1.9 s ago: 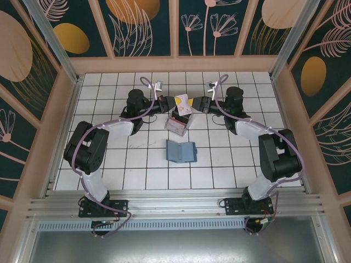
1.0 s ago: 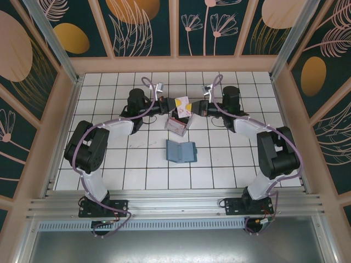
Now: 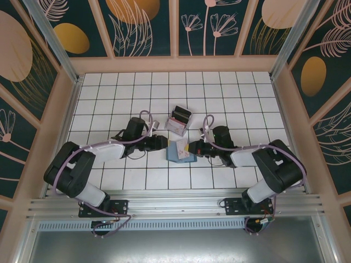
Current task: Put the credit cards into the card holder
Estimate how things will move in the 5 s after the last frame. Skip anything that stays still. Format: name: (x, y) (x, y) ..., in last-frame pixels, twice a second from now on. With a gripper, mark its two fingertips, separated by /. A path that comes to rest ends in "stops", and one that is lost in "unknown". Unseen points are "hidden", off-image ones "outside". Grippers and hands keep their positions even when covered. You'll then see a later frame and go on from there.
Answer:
pale pink patterned card: (183, 149) (183, 150) (183, 152) (181, 151) (179, 150) (177, 150) (175, 150) (175, 151) (175, 151) (172, 152) (168, 153)
robot's left gripper: (165, 144)/(169, 144) (165, 151)/(167, 151) stops
robot's right gripper: (186, 148)/(186, 148) (186, 150)/(186, 150) (186, 151)/(186, 151) (183, 149)/(183, 149) (179, 151)/(179, 151) (179, 149)/(179, 149) (177, 149)/(180, 151) (182, 147)/(187, 148) (181, 146)/(183, 147) (174, 146)/(177, 146) (170, 148)/(172, 148)

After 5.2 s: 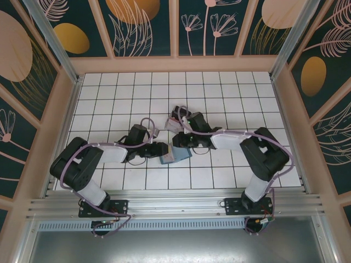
pale pink patterned card: (167, 153) (167, 153) (168, 153) (172, 154) (176, 154) (178, 155) (178, 155) (180, 154) (181, 153) (179, 151) (177, 149)
robot's left gripper: (163, 152)/(169, 150) (152, 136)/(159, 134) (156, 146)/(160, 146) (158, 159)/(162, 158) (162, 164)/(167, 163) (159, 145)/(165, 144) (155, 151)/(164, 150) (158, 152)/(165, 150) (163, 148)/(168, 146) (166, 147)/(167, 147) (162, 143)/(163, 143)
robot's right gripper: (173, 143)/(175, 144) (190, 156)/(192, 156) (186, 156)/(187, 156) (179, 148)/(180, 148) (167, 142)/(169, 142) (183, 134)/(185, 134) (186, 163)/(190, 163) (186, 160)/(189, 161) (186, 160)/(189, 161) (186, 160)/(189, 161) (189, 154)/(193, 156)

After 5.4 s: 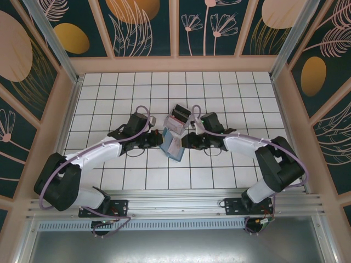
blue folding card holder: (172, 145) (172, 145) (171, 146) (169, 152) stops
robot's left gripper: (162, 140)/(163, 140) (161, 140)/(162, 140) (161, 141)/(161, 140) (151, 152)/(159, 150) (153, 137)/(163, 135) (161, 120)/(170, 117) (162, 121)/(171, 118) (163, 121)/(172, 118) (164, 123)/(172, 120) stops
robot's right gripper: (181, 144)/(186, 145) (165, 142)/(169, 142) (169, 148)/(173, 149) (185, 127)/(189, 128) (189, 106)/(197, 106) (183, 107)/(191, 106) (180, 109)/(188, 108) (181, 108)/(188, 107) (183, 106)/(189, 106) (185, 104)/(191, 103) (182, 106)/(190, 105)

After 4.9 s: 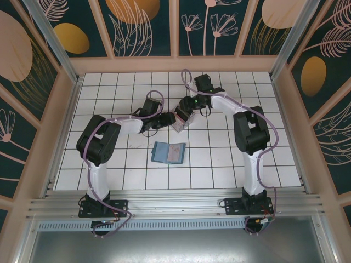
robot's right gripper: (182, 106)/(189, 105) (186, 105)/(192, 104) (186, 105)/(192, 104) (189, 102)/(195, 101) (188, 104)/(192, 103) (189, 103)/(190, 103) (188, 103)/(189, 103) (187, 103)/(188, 103) (188, 104)/(188, 104) (188, 101)/(189, 101) (189, 100)/(190, 100)

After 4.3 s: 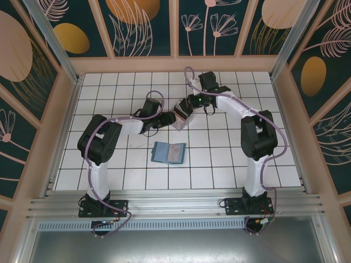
black card: (186, 107) (186, 103) (187, 100) (187, 96) (185, 97) (185, 98) (185, 98) (181, 116) (176, 142) (174, 151) (173, 151)
robot's left gripper: (166, 122)/(174, 119) (166, 122)/(174, 119) (166, 118)/(174, 115) (176, 102)/(180, 99) (179, 101)/(182, 98) (182, 98)/(182, 97) (182, 99)/(182, 99) (173, 103)/(176, 101) (152, 131)/(158, 128) (151, 148)/(156, 146) (157, 153)/(160, 151)
robot's right gripper: (188, 103)/(188, 103) (190, 99)/(190, 99) (189, 98)/(190, 98) (191, 92)/(191, 93) (190, 93)/(190, 93) (189, 94)/(190, 95) (188, 97)/(189, 98) (187, 104)/(187, 104) (175, 151)/(175, 151) stops

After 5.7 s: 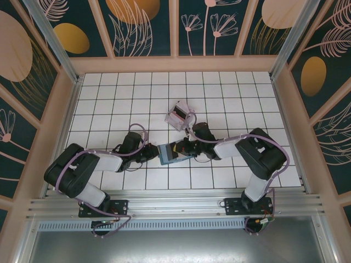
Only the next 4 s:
robot's left gripper: (158, 152)/(159, 152) (158, 152)/(159, 152) (158, 152)/(159, 152) (158, 152)/(159, 152) (159, 152)/(159, 151) (156, 149)/(159, 148) (165, 141)/(165, 141) (174, 148)/(175, 148) (173, 150)/(174, 150)
robot's right gripper: (175, 150)/(175, 150) (171, 150)/(172, 150) (175, 147)/(180, 147) (177, 145)/(178, 145) (173, 149)/(174, 149) (180, 138)/(183, 138) (187, 145)/(191, 146) stops

